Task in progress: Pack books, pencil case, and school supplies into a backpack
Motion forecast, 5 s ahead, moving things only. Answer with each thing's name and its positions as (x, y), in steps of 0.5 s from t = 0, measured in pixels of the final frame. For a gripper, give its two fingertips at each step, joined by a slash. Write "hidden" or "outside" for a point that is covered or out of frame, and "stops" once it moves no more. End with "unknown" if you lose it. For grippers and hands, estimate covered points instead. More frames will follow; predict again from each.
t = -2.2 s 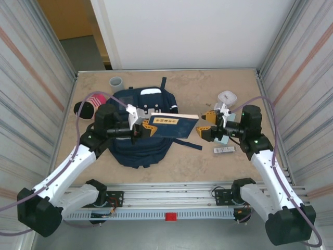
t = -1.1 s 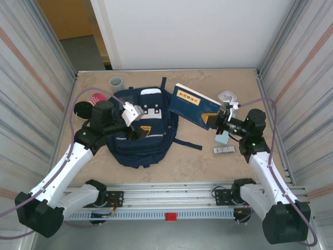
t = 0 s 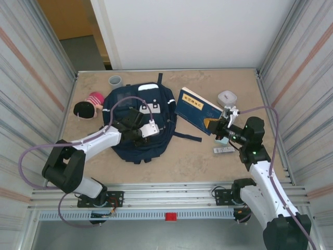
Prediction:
dark blue book with yellow label: (199, 111) (210, 117) (194, 123) (178, 128) (170, 122) hidden hidden hidden hidden hidden hidden
navy blue backpack: (139, 121) (153, 124) (154, 124) (155, 123) (155, 122) (155, 122) stops
robot's left gripper: (147, 135)/(148, 138) (161, 117)/(161, 117) (161, 107)/(161, 107) (161, 104)/(162, 104) (161, 102)/(161, 102) (162, 101)/(162, 101) (160, 100)/(161, 101) (161, 104)/(161, 104) (176, 133)/(177, 134) (161, 112)/(172, 118) (126, 125)/(138, 123)
robot's right gripper: (206, 118)/(207, 117) (215, 121)/(216, 122) (201, 132)/(202, 133) (180, 133)/(180, 134) (165, 119)/(166, 120) (156, 114)/(157, 115) (163, 121)/(167, 129) (178, 117)/(184, 124) (196, 119)/(204, 123) (179, 134)/(190, 128) (163, 161)/(168, 146)

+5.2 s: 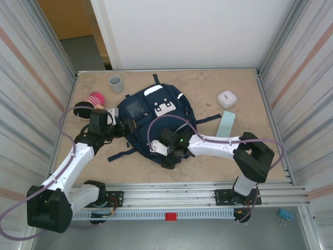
navy blue backpack: (157, 123) (158, 117) (158, 111) (157, 110) (156, 110) (155, 112) (154, 114) stops
robot's left gripper: (123, 128)/(134, 125) (121, 130)/(132, 126) (125, 132)/(133, 130) (134, 128)/(136, 128) (145, 129)/(146, 129) (156, 133)/(157, 134) (154, 138)/(154, 139) (153, 150)/(154, 150) (167, 152)/(169, 153) (151, 129)/(159, 138) (153, 139)/(155, 151)
robot's right gripper: (165, 162)/(168, 148) (168, 143)/(168, 142) (175, 122)/(175, 122) (174, 121)/(174, 120) (175, 122)/(175, 121) (166, 126)/(167, 125) (180, 127)/(191, 130) (180, 137)/(186, 142) (178, 137)/(181, 141) (183, 127)/(192, 131) (184, 133)/(193, 135)

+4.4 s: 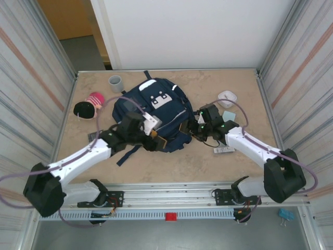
navy blue backpack: (153, 116) (154, 116) (154, 116) (155, 116) (155, 115) (155, 115) (154, 116) (152, 118) (153, 120) (155, 124) (149, 126)
robot's left gripper: (157, 134)/(166, 142) (152, 137)/(155, 150) (157, 146)/(157, 147) (158, 145)/(158, 145) (158, 142)/(158, 142) (158, 140)/(158, 140) (151, 136)/(152, 141) (160, 126)/(166, 138) (165, 130)/(165, 130) (147, 125)/(149, 130) (165, 121)/(173, 136)
robot's right gripper: (181, 128)/(190, 133) (184, 132)/(194, 134) (173, 132)/(182, 133) (156, 134)/(164, 133) (159, 136)/(161, 135) (172, 129)/(173, 129) (188, 122)/(188, 123) (173, 120)/(174, 120) (185, 116)/(186, 116) (192, 109)/(193, 109) (177, 110)/(178, 111)

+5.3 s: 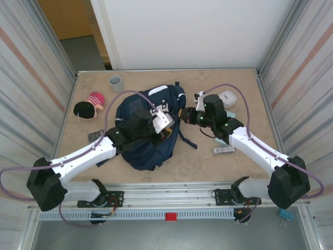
navy blue backpack: (149, 126) (151, 126) (154, 132) (155, 133) (154, 133) (153, 133) (153, 132) (153, 132) (153, 129) (155, 124) (157, 122)
robot's left gripper: (171, 130)/(171, 130) (167, 131)/(168, 132) (155, 123)/(163, 135) (148, 136)/(150, 153) (146, 139)/(148, 155) (146, 148)/(147, 164) (149, 135)/(153, 154) (153, 137)/(156, 154) (159, 141)/(160, 149) (160, 120)/(160, 120) (159, 114)/(159, 115)
robot's right gripper: (181, 111)/(181, 111) (185, 105)/(186, 105) (193, 101)/(202, 104) (190, 121)/(199, 123) (174, 137)/(183, 140) (172, 133)/(181, 138) (186, 118)/(195, 122) (193, 134)/(203, 137) (191, 133)/(200, 137) (181, 140)/(191, 146) (174, 143)/(175, 143)

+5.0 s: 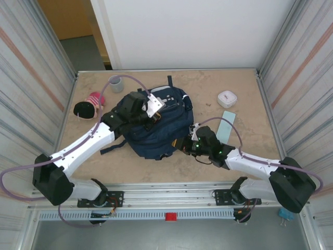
navy blue backpack: (157, 122) (154, 123) (151, 127) (151, 132) (150, 131) (150, 131) (150, 128) (149, 127) stops
robot's left gripper: (159, 114)/(159, 114) (154, 112)/(155, 112) (150, 119)/(150, 119) (148, 126)/(148, 126) (152, 116)/(153, 130) (151, 117)/(155, 131) (151, 125)/(151, 126) (152, 126)/(152, 126) (152, 125)/(152, 125) (152, 124)/(152, 125) (154, 119)/(154, 120)
robot's right gripper: (174, 143)/(175, 143) (171, 145)/(179, 146) (179, 138)/(187, 129) (165, 124)/(169, 112) (162, 123)/(162, 122) (158, 123)/(158, 123) (168, 122)/(170, 113) (180, 126)/(184, 122) (174, 125)/(176, 122) (175, 123)/(175, 123) (169, 126)/(169, 126)

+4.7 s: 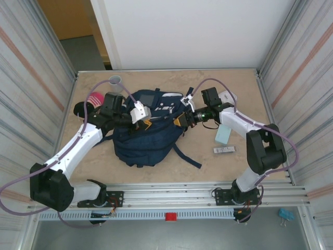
navy blue backpack: (150, 127) (152, 125) (153, 124) (154, 123) (154, 124) (153, 124) (152, 124) (152, 124) (153, 124) (156, 123) (160, 123)
robot's left gripper: (151, 123)/(151, 123) (156, 119)/(156, 119) (159, 118)/(160, 119) (160, 119)/(160, 119) (159, 120)/(160, 122) (154, 130)/(160, 134) (152, 137)/(161, 137) (157, 136)/(164, 136) (159, 136)/(160, 136) (151, 141)/(151, 141) (159, 138)/(159, 138)
robot's right gripper: (175, 121)/(175, 121) (167, 129)/(167, 129) (160, 132)/(161, 132) (168, 119)/(174, 124) (168, 116)/(168, 117) (166, 118)/(166, 118) (164, 118)/(165, 118) (164, 118)/(165, 118) (165, 118)/(165, 119) (179, 110)/(180, 114) (165, 120)/(166, 122)

